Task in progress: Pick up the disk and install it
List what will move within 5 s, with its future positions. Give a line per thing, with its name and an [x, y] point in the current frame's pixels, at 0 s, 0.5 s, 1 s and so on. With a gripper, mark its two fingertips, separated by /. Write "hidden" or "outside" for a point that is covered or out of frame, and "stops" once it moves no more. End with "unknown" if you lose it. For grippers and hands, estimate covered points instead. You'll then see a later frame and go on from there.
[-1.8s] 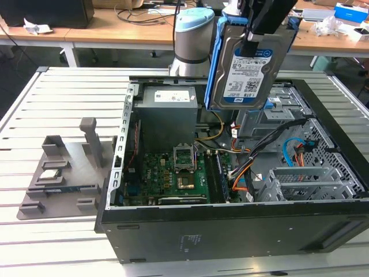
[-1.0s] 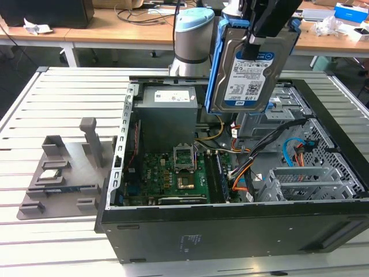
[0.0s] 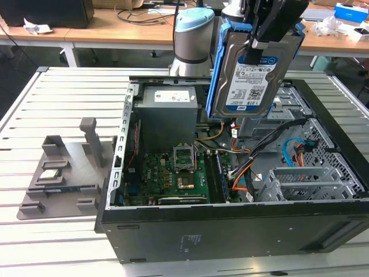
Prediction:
hard disk in blue caddy: [253, 70] [255, 74] [257, 77] [259, 82] [262, 87] [265, 94] [269, 101] [272, 107] [274, 112] [276, 116] [279, 121]
black two-finger gripper: [251, 63]/[250, 57] [253, 67]/[251, 60] [255, 70]/[252, 64] [257, 75]/[254, 68] [259, 81]/[257, 74] [263, 88]/[261, 81] [267, 96]/[264, 89] [270, 103]/[267, 95] [273, 108]/[270, 101] [276, 114]/[272, 106] [279, 120]/[275, 112]

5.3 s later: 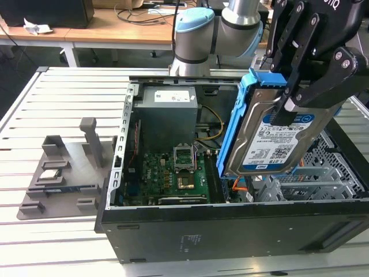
hard disk in blue caddy: [280, 124] [288, 124] [295, 124] [302, 124] [310, 124] [318, 124] [327, 124] [331, 125] [334, 126] [338, 126] [341, 127]
black two-finger gripper: [280, 123]/[276, 115] [289, 123]/[285, 115] [298, 123]/[293, 114] [307, 123]/[302, 114] [316, 122]/[311, 114] [326, 122]/[321, 114] [337, 122]/[331, 114] [341, 123]/[335, 114] [345, 124]/[339, 115] [349, 125]/[342, 116] [352, 125]/[345, 116]

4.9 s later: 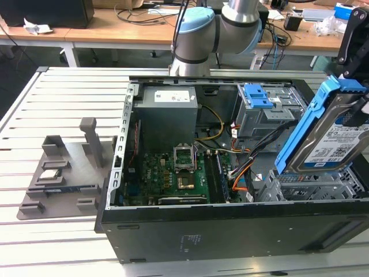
hard disk in blue caddy: [341, 127] [342, 126] [342, 127] [343, 129] [343, 129] [342, 130] [340, 132] [338, 135] [336, 137] [332, 141] [329, 145]
black two-finger gripper: [352, 125]/[345, 117] [351, 124]/[345, 115] [351, 125]/[344, 117] [351, 128]/[345, 119] [351, 128]/[345, 119] [350, 129]/[344, 121] [348, 131]/[342, 123] [346, 133]/[340, 125] [344, 135]/[338, 127] [340, 139]/[334, 132] [336, 144]/[331, 136]

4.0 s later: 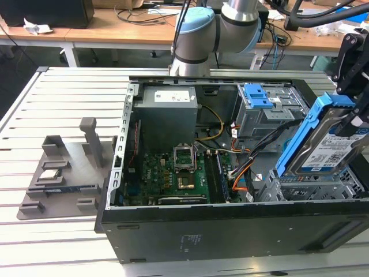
hard disk in blue caddy: [336, 137] [332, 141] [329, 145] [325, 149] [321, 153] [317, 157] [314, 161] [308, 170] [303, 178] [298, 187] [298, 187]
black two-finger gripper: [344, 135]/[338, 127] [340, 139]/[334, 132] [336, 144]/[331, 136] [333, 148]/[327, 141] [328, 153]/[323, 146] [324, 158]/[319, 151] [320, 163]/[315, 156] [318, 161]/[313, 154] [317, 159]/[312, 152] stops

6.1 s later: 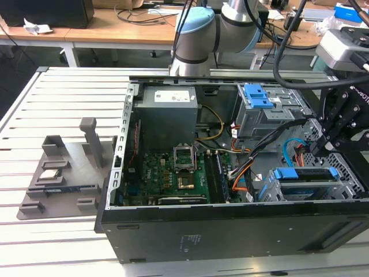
black two-finger gripper: [318, 156]/[313, 149] [325, 152]/[320, 146] [328, 151]/[323, 144] [332, 148]/[326, 141] [334, 143]/[329, 137] [327, 138]/[322, 133] [321, 136]/[316, 131] [320, 137]/[315, 131] [323, 140]/[313, 128] [322, 144]/[311, 130] [319, 148]/[307, 134]

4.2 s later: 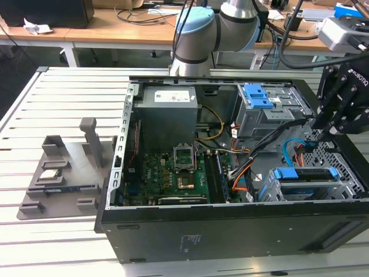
black two-finger gripper: [324, 141]/[313, 127] [321, 145]/[309, 132] [318, 149]/[306, 136] [316, 149]/[306, 139] [312, 148]/[307, 143] [313, 149]/[308, 144] [314, 151]/[309, 146] [314, 154]/[309, 149] [314, 158]/[310, 153] [315, 162]/[310, 156] [316, 164]/[311, 159]

